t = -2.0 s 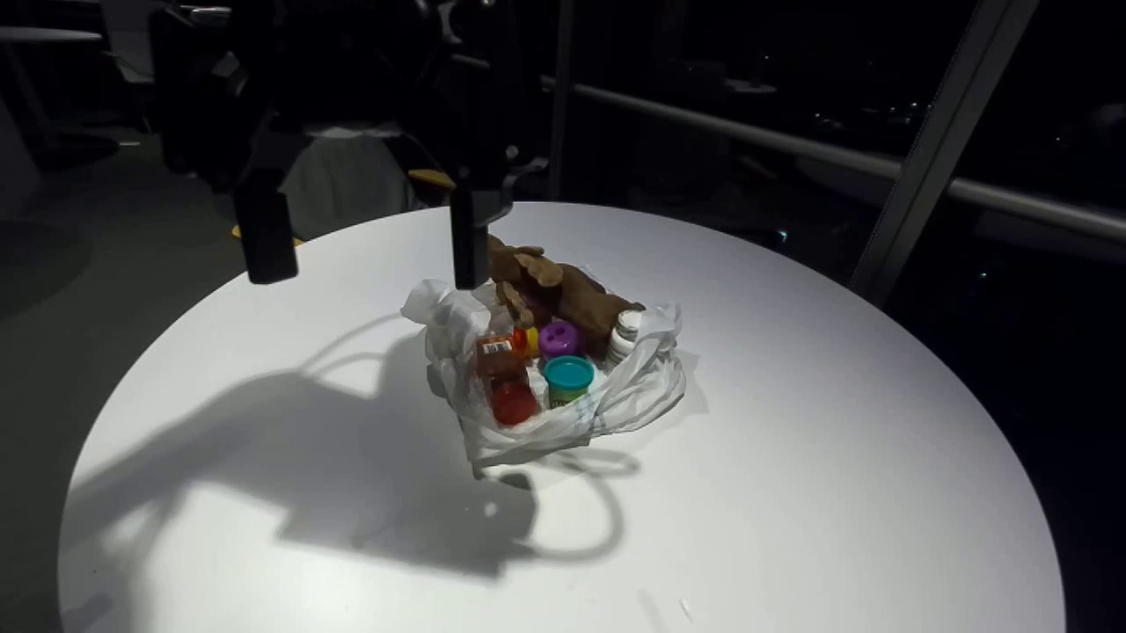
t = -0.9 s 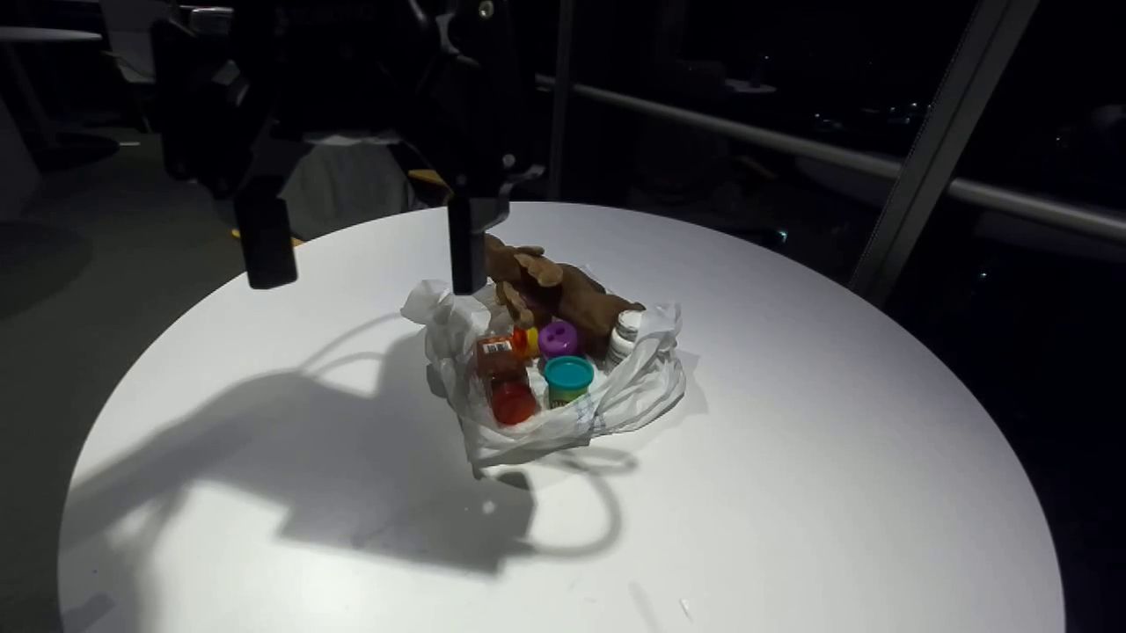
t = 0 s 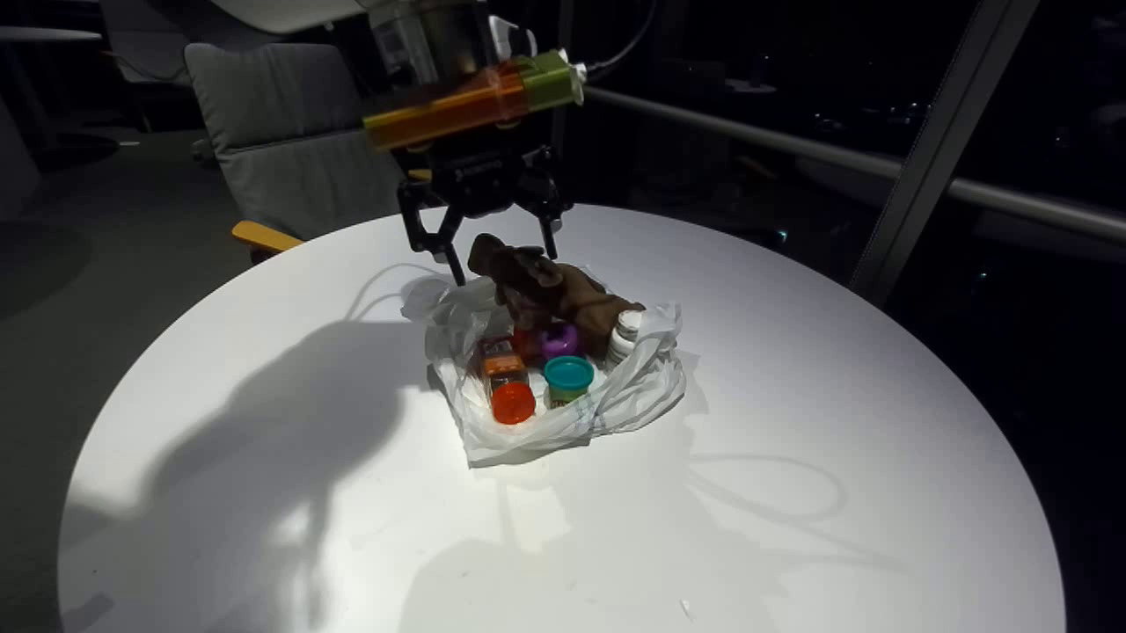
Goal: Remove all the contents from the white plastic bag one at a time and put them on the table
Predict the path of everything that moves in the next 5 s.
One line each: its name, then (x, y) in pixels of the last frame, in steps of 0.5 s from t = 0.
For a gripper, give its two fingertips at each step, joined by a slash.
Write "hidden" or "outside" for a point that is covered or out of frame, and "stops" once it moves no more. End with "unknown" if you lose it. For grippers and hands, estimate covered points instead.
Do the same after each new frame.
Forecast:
brown plush animal: (560, 299) (570, 300) (578, 302) (569, 265) (551, 247) (553, 361) (589, 535) (570, 550) (554, 547) stops
gripper: (550, 256)/(467, 282) (568, 248)/(501, 273) (547, 273)/(520, 283) (528, 230)/(519, 234) (488, 187)/(477, 193) (458, 279)/(444, 287) (516, 475)/(501, 481) (495, 466)/(462, 478) (523, 328)/(438, 352) (576, 291)/(492, 313) (597, 335)/(519, 345)

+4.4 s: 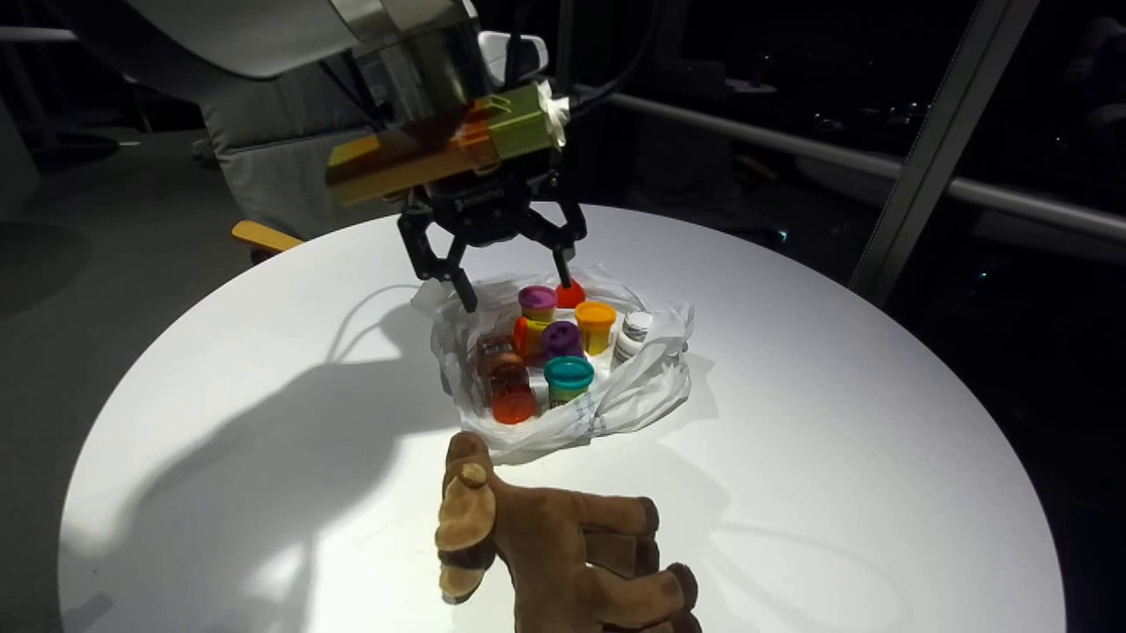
purple plastic container: (561, 348) (561, 348) (561, 348) (548, 320) (535, 292) (414, 277) (375, 374) (366, 390) stops
gripper: (564, 284)/(477, 307) (594, 332)/(516, 344) (600, 338)/(534, 343) (587, 348)/(547, 351) (565, 295)/(524, 301) (438, 258)/(389, 268) (397, 361)/(347, 371) (397, 358)/(326, 372) (490, 288)/(402, 312) (577, 336)/(490, 358) (614, 357)/(531, 373)

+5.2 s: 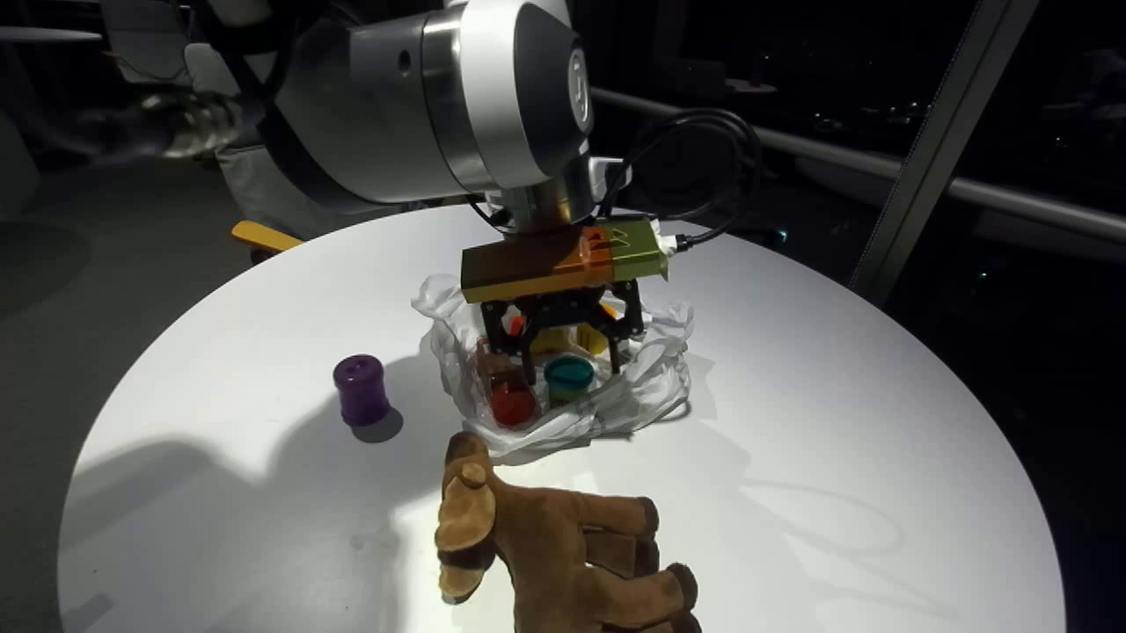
yellow tub with teal lid: (568, 383) (525, 354) (482, 325) (436, 327) (384, 388) (342, 440) (347, 448) (352, 456) stops
yellow tub with pink lid: hidden hidden hidden (537, 309) (537, 309) (537, 309) (537, 309) (537, 309) (537, 309) (537, 309) (525, 287)
gripper: (612, 368)/(535, 380) (595, 385)/(549, 391) (574, 311)/(527, 321) (442, 322)/(389, 335) (364, 404)/(305, 407) (382, 445)/(322, 444) (433, 408)/(334, 408) (496, 274)/(409, 281) (559, 293)/(486, 299) (581, 294)/(515, 299) (567, 307)/(530, 310)

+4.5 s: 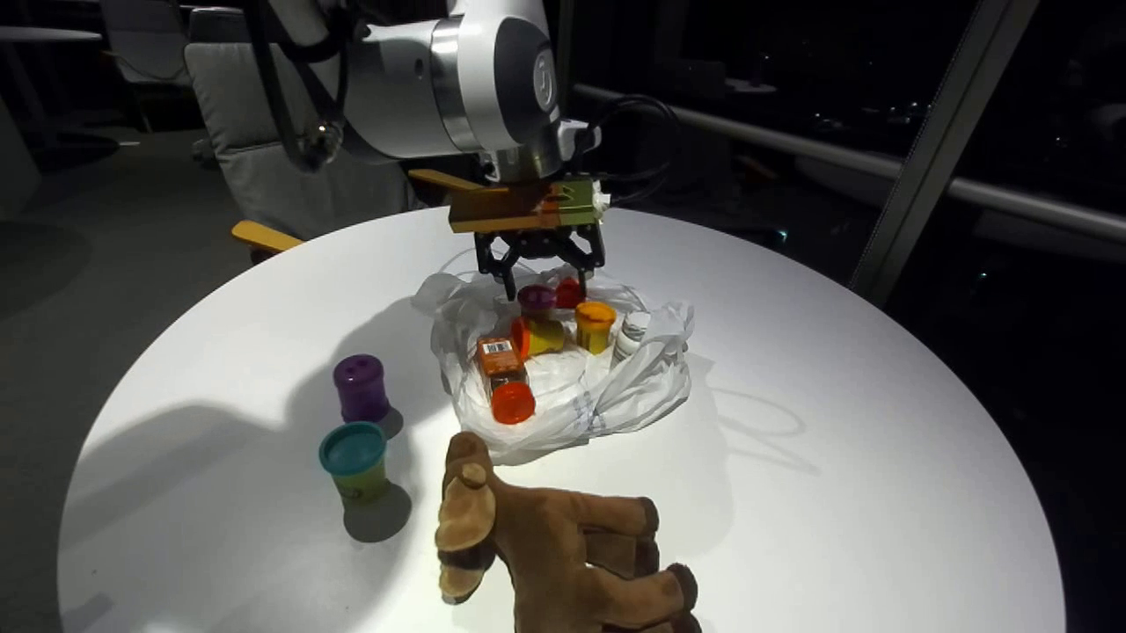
yellow tub with pink lid: (537, 309) (524, 285) (512, 261) (413, 272) (344, 327) (350, 340) stops
yellow tub with orange lid: (595, 327) (595, 327) (595, 327) (595, 327) (595, 327) (595, 327) (595, 327) (595, 327) (595, 327) (590, 314) (576, 273)
gripper: (581, 294)/(515, 299) (567, 307)/(531, 310) (553, 268)/(519, 272) (419, 263)/(379, 270) (370, 325)/(331, 333) (390, 307)/(329, 322) (506, 238)/(433, 254) (613, 293)/(539, 296) (628, 311)/(558, 310) (624, 329)/(582, 328) (608, 280)/(570, 281)

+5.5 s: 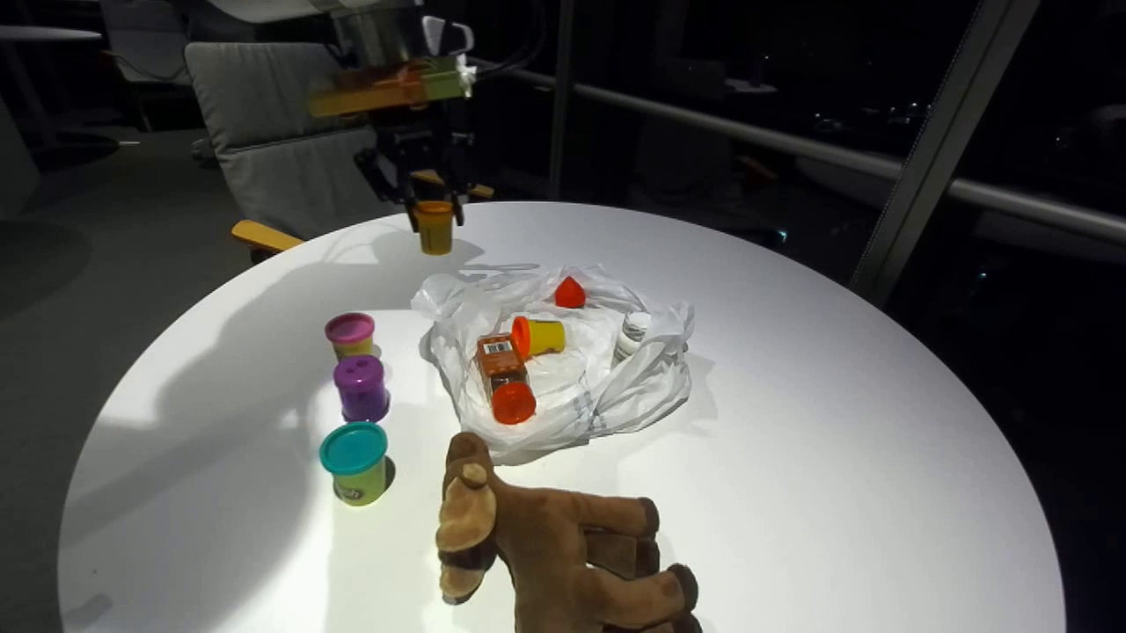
yellow tub with orange lid: (433, 227) (349, 308) (304, 320) stops
yellow tub with red lid: (537, 338) (537, 338) (537, 338) (537, 338) (537, 338) (537, 338) (537, 338) (535, 328) (518, 293) (404, 238) (218, 313)
gripper: (458, 224)/(420, 231) (374, 305)/(333, 310) (330, 320)/(281, 326) (406, 249)/(332, 260) (556, 266)/(484, 269) (588, 327)/(528, 308) (574, 341)/(533, 308) (559, 348)/(540, 330) (556, 300)/(539, 287) (444, 232)/(421, 222) (254, 327)/(219, 316)

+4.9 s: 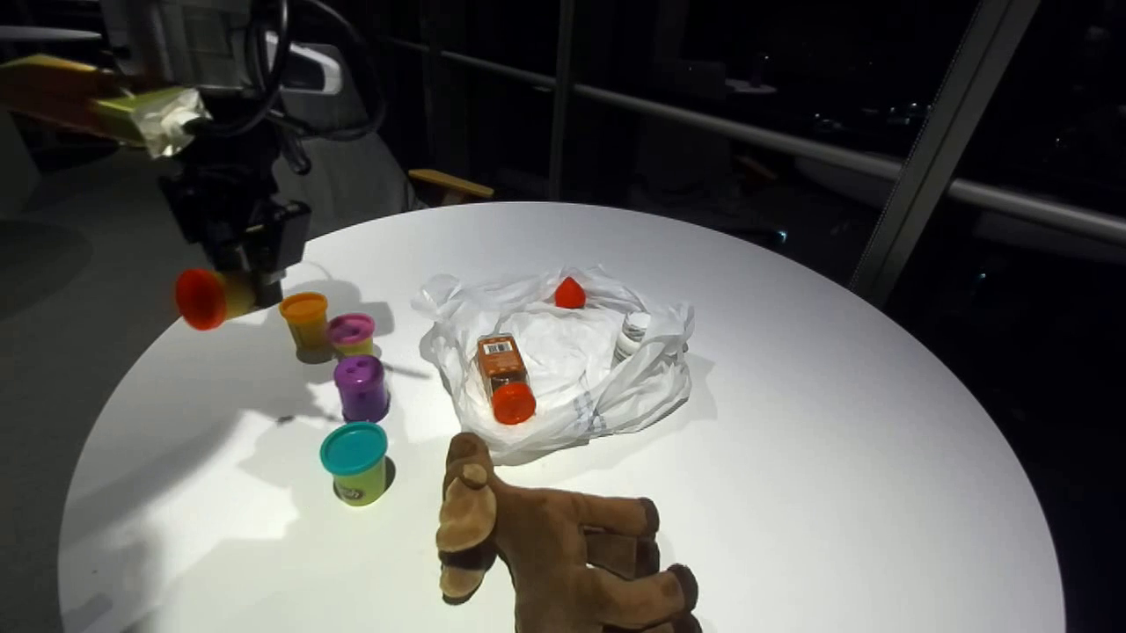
yellow tub with red lid: (220, 295) (204, 425) (194, 474) stops
spice bottle with red cap: (505, 378) (505, 378) (505, 378) (505, 378) (505, 378) (504, 379) (503, 378) (504, 373) (508, 363) (515, 347) (522, 331)
gripper: (270, 304)/(236, 293) (256, 443)/(215, 436) (254, 447)/(179, 444) (391, 278)/(292, 291) (569, 270)/(478, 290) (578, 361)/(495, 376) (557, 381)/(476, 390) (542, 350)/(464, 360) (542, 344)/(464, 355) (530, 364)/(477, 372) (540, 350)/(500, 356)

